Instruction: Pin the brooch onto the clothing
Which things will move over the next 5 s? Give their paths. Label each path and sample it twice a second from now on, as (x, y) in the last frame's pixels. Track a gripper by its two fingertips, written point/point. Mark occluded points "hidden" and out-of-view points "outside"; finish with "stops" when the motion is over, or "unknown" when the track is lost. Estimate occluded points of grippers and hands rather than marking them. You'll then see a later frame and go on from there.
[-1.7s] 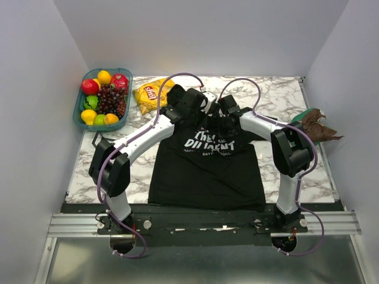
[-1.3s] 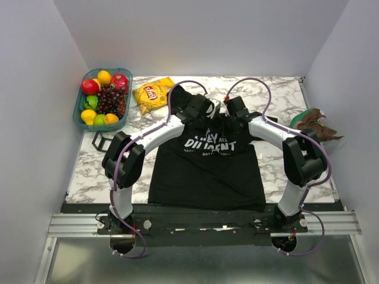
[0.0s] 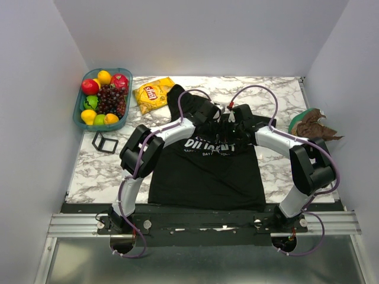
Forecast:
robot's right gripper: (221, 140)/(221, 140) (218, 141)/(218, 141) (218, 145)/(218, 145) (218, 145)/(218, 145) (219, 145)/(219, 145) (219, 144)/(219, 144) (222, 141)/(233, 140) (229, 140)/(240, 139) (223, 141)/(233, 139) (222, 141)/(230, 139) (221, 141)/(229, 139)

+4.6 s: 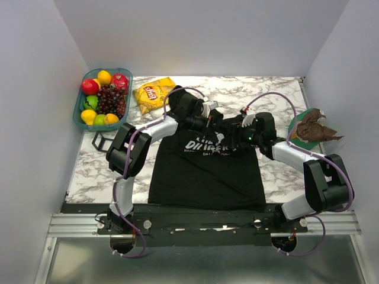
round brooch: (220, 137) (221, 137) (221, 137) (221, 138) (221, 139) (221, 141) stops
robot's left gripper: (218, 141)/(218, 141) (219, 141)/(219, 141) (220, 142)/(220, 142) (220, 143)/(220, 143) (220, 144)/(220, 144) (220, 147)/(220, 147) (220, 149)/(220, 149) (220, 149)/(220, 149) (221, 150)/(221, 150) (221, 149)/(221, 149) (221, 146)/(221, 146)
robot's right gripper: (222, 141)/(230, 139) (221, 141)/(229, 139) (221, 142)/(229, 139) (221, 142)/(229, 140) (221, 143)/(229, 141) (221, 145)/(228, 144) (221, 147)/(228, 146) (222, 147)/(228, 147) (222, 148)/(228, 148) (223, 147)/(229, 147) (224, 145)/(231, 145)

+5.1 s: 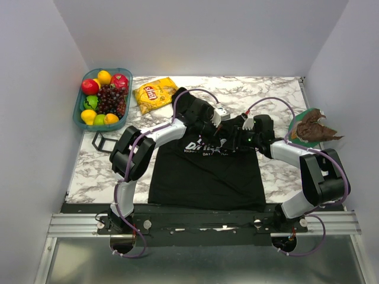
round brooch: (223, 141) (220, 140) (216, 138) (214, 144) (214, 146) (214, 146) (214, 146) (214, 146) (215, 143) (221, 131) (227, 122)
robot's left gripper: (221, 146)/(221, 146) (220, 144)/(220, 144) (213, 143)/(213, 143) (208, 137)/(221, 145) (192, 105)/(208, 112) (163, 99)/(179, 102) (171, 102)/(186, 106) (182, 107)/(182, 107) (167, 102)/(167, 102) (145, 104)/(145, 104) (141, 104)/(141, 104)
robot's right gripper: (224, 145)/(231, 145) (224, 143)/(231, 143) (229, 135)/(241, 135) (239, 133)/(253, 134) (244, 130)/(259, 133) (257, 127)/(272, 131) (263, 130)/(278, 135) (266, 136)/(277, 140) (270, 138)/(270, 138) (287, 132)/(287, 132) (291, 128)/(291, 128)

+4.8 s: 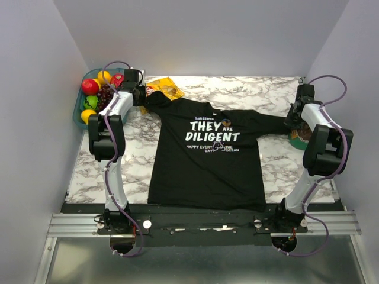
robot's left gripper: (143, 103)/(143, 103) (132, 98)/(147, 98) (170, 87)/(186, 92) (187, 107)/(201, 109) (193, 106)/(207, 104) (197, 105)/(207, 103) (196, 103)/(201, 101) (186, 98)/(189, 96) (187, 96)/(190, 94) (186, 93)/(189, 91) (184, 91)/(195, 87)
robot's right gripper: (289, 129)/(289, 129) (288, 124)/(297, 127) (272, 107)/(287, 111) (247, 106)/(260, 107) (245, 112)/(256, 113) (245, 115)/(254, 116) (245, 115)/(249, 116) (251, 115)/(251, 115) (256, 107)/(256, 107) (256, 101)/(256, 101) (254, 96)/(263, 102)

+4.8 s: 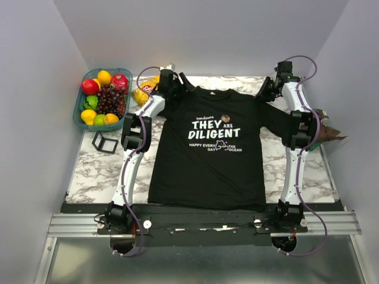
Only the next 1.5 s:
robot's left gripper: (184, 92)/(193, 88) (181, 83)/(195, 82) (161, 77)/(179, 78) (135, 108)/(154, 107)
robot's right gripper: (255, 98)/(257, 100) (258, 90)/(271, 96) (262, 103)/(278, 107) (266, 119)/(282, 121)

